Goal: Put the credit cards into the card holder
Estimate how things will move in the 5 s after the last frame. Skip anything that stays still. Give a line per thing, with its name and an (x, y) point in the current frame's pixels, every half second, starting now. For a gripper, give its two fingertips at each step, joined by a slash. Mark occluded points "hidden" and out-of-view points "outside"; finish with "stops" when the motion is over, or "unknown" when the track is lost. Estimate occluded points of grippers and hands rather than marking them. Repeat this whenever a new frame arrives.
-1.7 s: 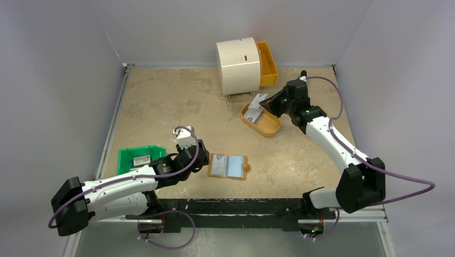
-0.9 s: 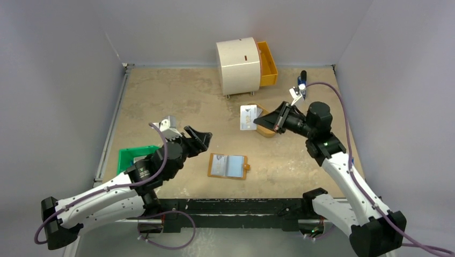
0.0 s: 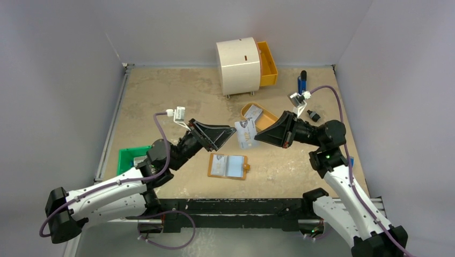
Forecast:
silver credit card: (247, 133) (247, 135) (247, 137) (247, 138) (246, 138) (246, 138) (246, 138) (246, 139) (245, 140) (244, 141) (243, 143)
silver credit card: (246, 133) (246, 135) (246, 137) (246, 138) (246, 138) (245, 138) (245, 138) (244, 139) (242, 140) (240, 142) (236, 147)
robot's left gripper: (230, 126)/(235, 128) (230, 127)/(234, 128) (230, 127)/(235, 129) (231, 129)/(236, 132) (231, 129)/(235, 131) (230, 129)/(234, 132) (234, 131)/(238, 133) (238, 132)/(240, 134) (241, 134)/(241, 134) (234, 140)/(235, 141) (232, 144)/(232, 144)
robot's right gripper: (255, 136)/(255, 136) (255, 137)/(255, 137) (256, 138)/(256, 138) (255, 140)/(255, 140) (254, 140)/(254, 140) (254, 140)/(254, 140) (254, 140)/(254, 140) (254, 140)/(254, 140) (254, 140)/(254, 140) (252, 143)/(252, 143) (251, 145)/(251, 145)

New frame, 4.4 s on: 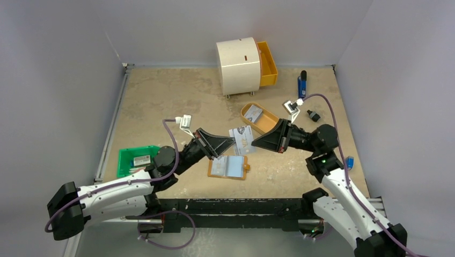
silver credit card: (244, 141) (243, 143) (257, 135) (271, 138) (276, 140) (276, 141) (274, 140) (249, 157) (249, 160) stops
silver credit card: (240, 141) (237, 146) (235, 136) (252, 121) (256, 115) (257, 117) (264, 125) stops
robot's left gripper: (236, 138)/(236, 138) (234, 146)/(234, 146) (232, 131)/(232, 131) (252, 116)/(253, 116) (254, 111)/(254, 111) (249, 112)/(252, 110) (241, 112)/(248, 108) (220, 137)/(229, 136) (223, 164)/(233, 166) (229, 163)/(238, 166) (230, 164)/(233, 165)
robot's right gripper: (252, 142)/(252, 142) (250, 146)/(250, 146) (267, 137)/(267, 137) (278, 142)/(278, 142) (279, 144)/(279, 144) (279, 144)/(279, 144) (278, 143)/(278, 143) (254, 158)/(254, 158) (250, 164)/(250, 164) (254, 163)/(254, 163) (255, 164)/(255, 164)

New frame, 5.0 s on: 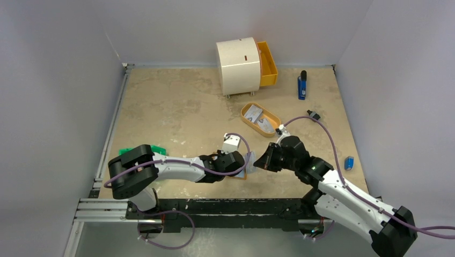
silver credit card: (250, 162) (250, 161) (252, 160) (250, 161) (249, 161) (247, 164) (241, 168) (238, 170) (237, 173) (236, 174) (233, 172)
robot's left gripper: (230, 164)/(232, 164) (223, 161)/(234, 163) (221, 160)/(234, 163) (218, 163)/(231, 167) (220, 164)/(230, 167) (223, 164)/(226, 165) (223, 164)/(224, 164) (223, 165)/(224, 165) (223, 165)/(224, 165) (222, 166)/(223, 166) (218, 160)/(224, 161)
robot's right gripper: (254, 164)/(254, 164) (253, 164)/(253, 164) (256, 162)/(256, 162) (254, 163)/(254, 163) (254, 163)/(254, 163) (251, 165)/(251, 165) (244, 169)/(244, 169) (241, 170)/(241, 170) (242, 173)/(242, 173) (239, 173)/(239, 173) (237, 173)/(237, 173)

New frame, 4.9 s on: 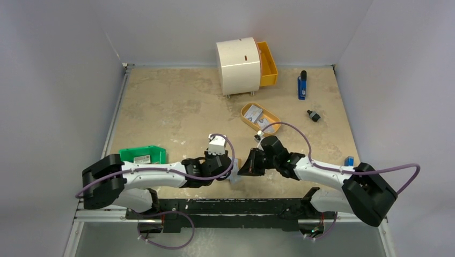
silver credit card: (234, 173) (228, 170) (225, 167) (226, 168) (226, 169) (224, 169) (224, 168) (225, 166) stops
robot's left gripper: (219, 162)/(225, 163) (203, 160)/(207, 160) (206, 159)/(211, 159) (202, 162)/(205, 162) (201, 163)/(203, 163) (196, 166)/(198, 166) (200, 166)/(201, 166) (204, 166)/(205, 166) (205, 166)/(206, 166) stops
robot's right gripper: (238, 173)/(238, 173) (230, 168)/(230, 168) (227, 168)/(227, 168) (231, 169)/(231, 169) (230, 170)/(230, 170) (229, 170)/(229, 170) (228, 169)/(228, 169) (229, 167)/(229, 167) (230, 164)/(230, 164) stops

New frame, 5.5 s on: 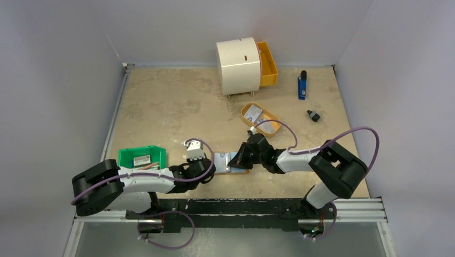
robot's left gripper: (210, 166)/(210, 166) (211, 166)/(211, 166) (211, 167)/(212, 166) (206, 166)/(209, 165) (197, 160)/(206, 158) stops
robot's right gripper: (229, 164)/(229, 164) (224, 164)/(229, 166) (221, 165)/(226, 166) (222, 161)/(232, 162) (257, 123)/(267, 128) (254, 115)/(263, 122) (252, 114)/(259, 121) (252, 117)/(257, 121) (254, 117)/(256, 119) stops

